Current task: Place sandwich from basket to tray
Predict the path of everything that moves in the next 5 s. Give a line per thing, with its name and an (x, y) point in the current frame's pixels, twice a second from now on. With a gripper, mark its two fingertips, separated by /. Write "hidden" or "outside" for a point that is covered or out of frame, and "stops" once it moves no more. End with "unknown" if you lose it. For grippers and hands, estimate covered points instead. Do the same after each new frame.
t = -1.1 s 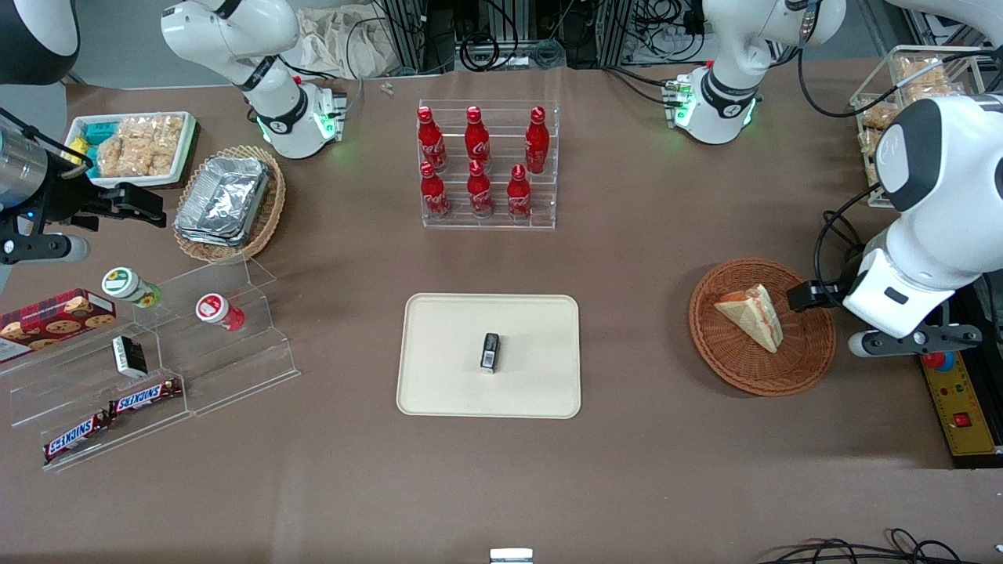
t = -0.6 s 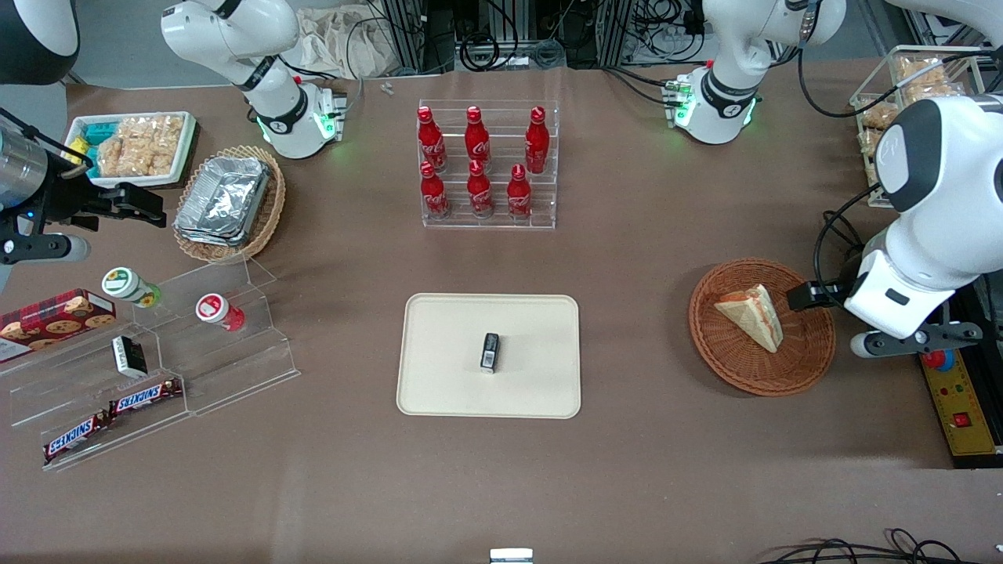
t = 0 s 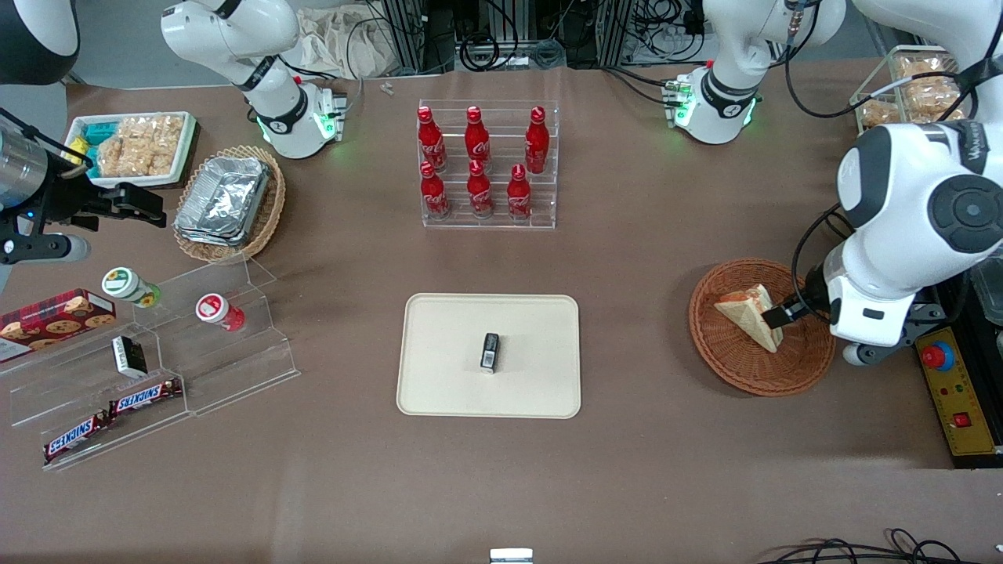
triangular sandwich: (754, 316) (754, 316) (754, 316) (754, 316) (754, 316) (755, 316) (757, 315) (760, 313) (777, 310) (703, 310) (620, 331)
gripper: (776, 327)/(820, 299) (760, 333)/(798, 303) (750, 327)/(784, 299) (747, 322)/(779, 295) (759, 318)/(790, 291) (749, 315)/(778, 289) (749, 314)/(772, 293) (757, 310)/(764, 303) (775, 307)/(782, 301) (705, 293)/(714, 289) (603, 318)/(611, 317)

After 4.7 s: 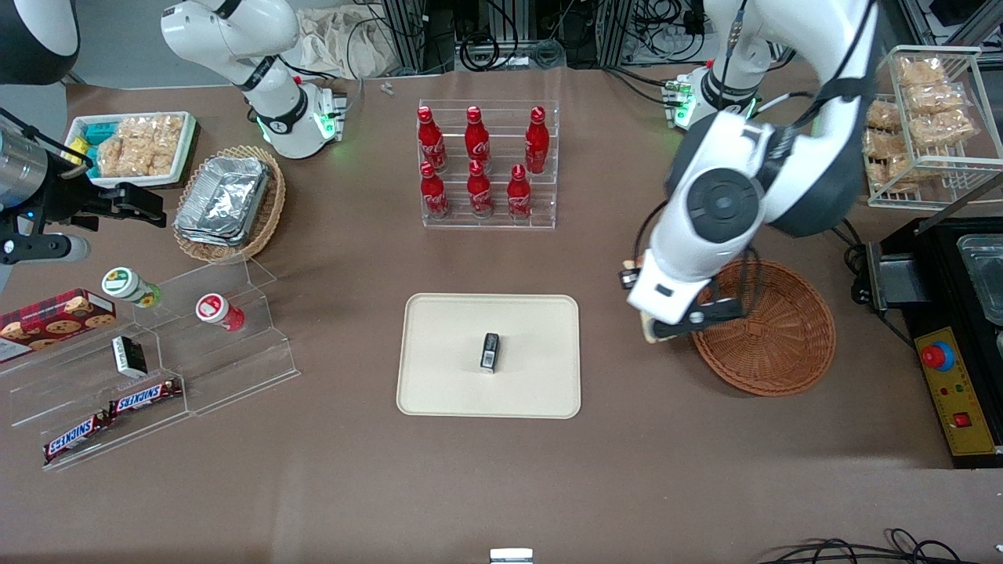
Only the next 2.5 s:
triangular sandwich: (650, 312) (594, 347) (561, 365) (546, 366) stops
gripper: (653, 292)/(662, 289) (582, 342)/(589, 341) (558, 353)/(566, 352) (537, 361)/(565, 360) (563, 365)/(611, 360) (680, 339)/(732, 327)

